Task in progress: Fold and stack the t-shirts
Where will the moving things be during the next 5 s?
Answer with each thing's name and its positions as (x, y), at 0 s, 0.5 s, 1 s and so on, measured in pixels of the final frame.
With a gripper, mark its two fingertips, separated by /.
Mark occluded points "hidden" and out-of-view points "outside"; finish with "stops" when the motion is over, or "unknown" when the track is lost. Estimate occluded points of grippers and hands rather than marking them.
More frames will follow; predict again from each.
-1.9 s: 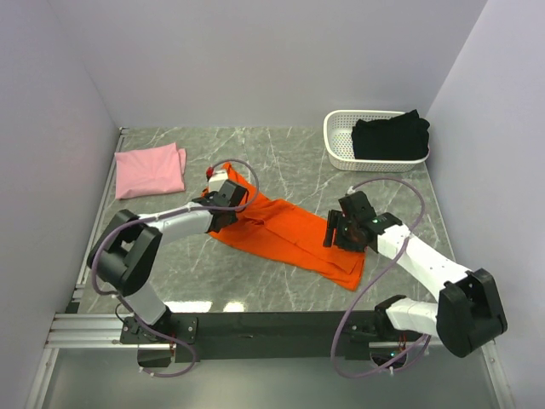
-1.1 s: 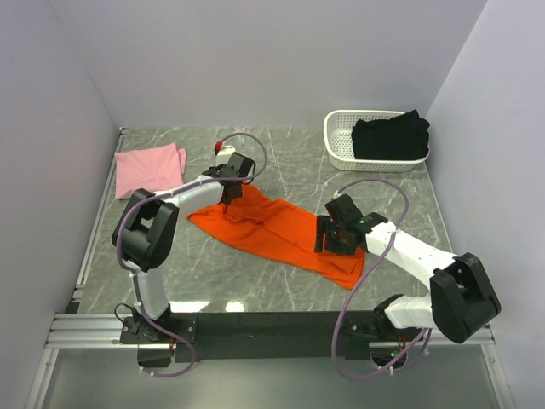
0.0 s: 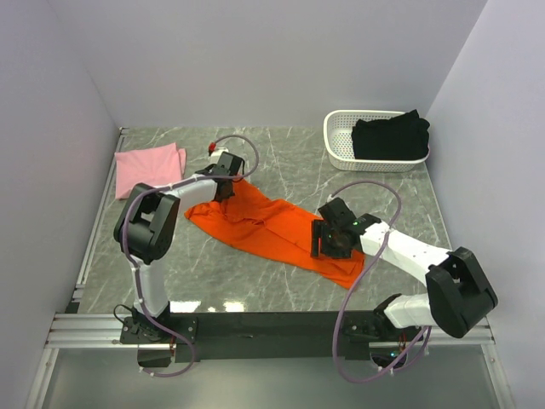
orange t-shirt: (276, 231) (275, 229) (278, 228) (282, 225) (286, 220) (282, 215) (276, 213) stops
robot's left gripper: (219, 194)/(219, 194) (209, 199)/(209, 199) (199, 203)/(202, 202) (214, 213)/(214, 213) (234, 183)/(234, 183) (244, 162)/(244, 162) (252, 156)/(252, 156) (245, 142)/(259, 140) (237, 187)/(257, 186) (237, 267)/(255, 265) (237, 288)/(253, 287)
robot's right gripper: (312, 255)/(331, 256) (310, 257)/(329, 258) (307, 250)/(327, 251) (307, 243)/(326, 244) (304, 250)/(323, 251) (278, 254)/(297, 253) (262, 255)/(280, 254) (263, 231)/(283, 229) (298, 253)/(319, 252) (300, 270)/(319, 270) (295, 279)/(314, 279)

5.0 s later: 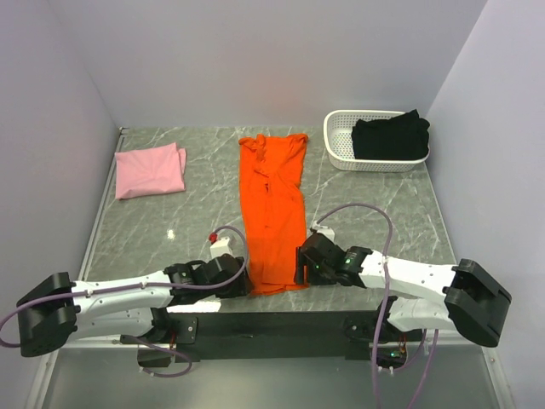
orange t-shirt: (274, 213) (274, 213) (273, 213) (273, 221) (272, 215) (273, 206) (273, 197) (272, 192) stops
robot's left gripper: (237, 288)/(253, 287) (244, 289)/(252, 289) (249, 290)/(249, 290) (252, 299)/(252, 299) (251, 282)/(251, 282) (248, 245)/(248, 245) (252, 215)/(252, 215) (252, 198)/(252, 198) (245, 191)/(254, 189) (239, 205)/(259, 202) (237, 235)/(256, 233)
robot's right gripper: (295, 279)/(314, 279) (295, 280)/(309, 280) (302, 282)/(302, 282) (301, 293)/(301, 293) (296, 275)/(296, 275) (292, 249)/(292, 249) (292, 219)/(292, 219) (296, 203)/(296, 203) (293, 192)/(299, 192) (303, 200)/(319, 201) (297, 232)/(313, 233)

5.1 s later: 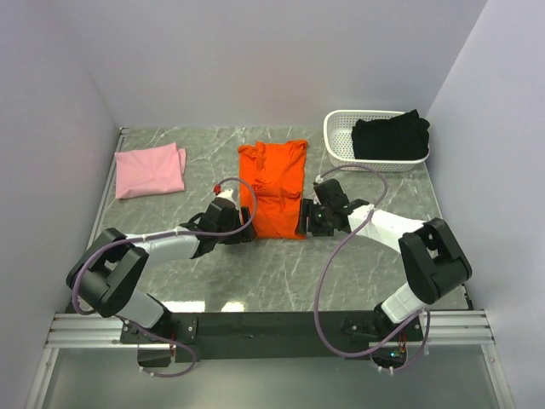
orange t-shirt: (272, 190) (272, 190) (271, 193) (269, 195) (269, 196) (271, 199) (273, 215) (275, 233) (274, 226) stops
robot's left gripper: (237, 235)/(256, 234) (247, 235)/(253, 234) (244, 236)/(244, 236) (235, 242)/(244, 243) (237, 245)/(252, 245) (245, 248)/(245, 248) (250, 260)/(250, 260) (252, 274)/(252, 274) (253, 254)/(253, 254) (249, 227)/(249, 227) (244, 210)/(244, 210)
robot's right gripper: (296, 232)/(311, 234) (295, 237)/(300, 238) (304, 239)/(304, 239) (303, 240)/(310, 240) (298, 239)/(308, 239) (304, 245)/(304, 245) (307, 256)/(307, 256) (309, 275)/(309, 275) (305, 244)/(305, 244) (304, 222)/(304, 222) (299, 205)/(299, 205)

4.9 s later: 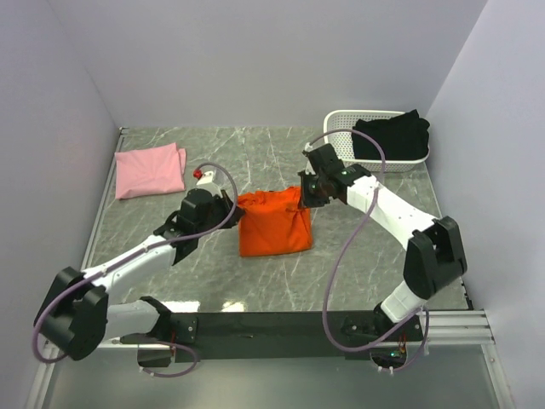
orange t-shirt: (274, 222) (274, 220) (274, 216) (274, 216) (274, 216) (274, 216) (275, 216) (274, 215) (273, 211) (257, 192) (220, 178)
robot's left gripper: (244, 211)/(244, 211) (246, 202)/(246, 202) (242, 194)/(249, 192) (221, 183)/(242, 180) (223, 225)/(241, 220) (230, 231)/(246, 224) (239, 227)/(253, 220) (256, 226)/(268, 221) (264, 221)/(264, 221) (241, 190)/(241, 190) (205, 177)/(205, 177)
robot's right gripper: (300, 206)/(300, 206) (298, 196)/(298, 196) (297, 191)/(300, 191) (303, 177)/(320, 178) (290, 220)/(307, 219) (289, 229)/(305, 227) (289, 228)/(305, 227) (288, 228)/(304, 227) (288, 228)/(304, 227) (298, 212)/(317, 212) (311, 189)/(330, 190)

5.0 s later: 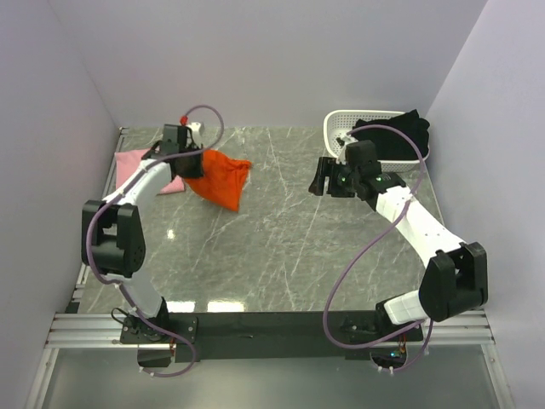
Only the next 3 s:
orange t-shirt: (217, 177) (178, 165) (160, 162) (156, 170) (152, 172) stops
robot's left gripper: (203, 174)/(203, 174) (164, 152)/(164, 152) (144, 156)/(144, 156) (114, 171)/(137, 166) (115, 128)/(148, 116) (193, 189)/(223, 186) (197, 194)/(226, 193)
robot's right gripper: (310, 189)/(329, 190) (305, 192)/(323, 193) (305, 195)/(323, 196) (305, 196)/(323, 196) (307, 195)/(324, 196) (319, 188)/(339, 189) (325, 192)/(346, 194)

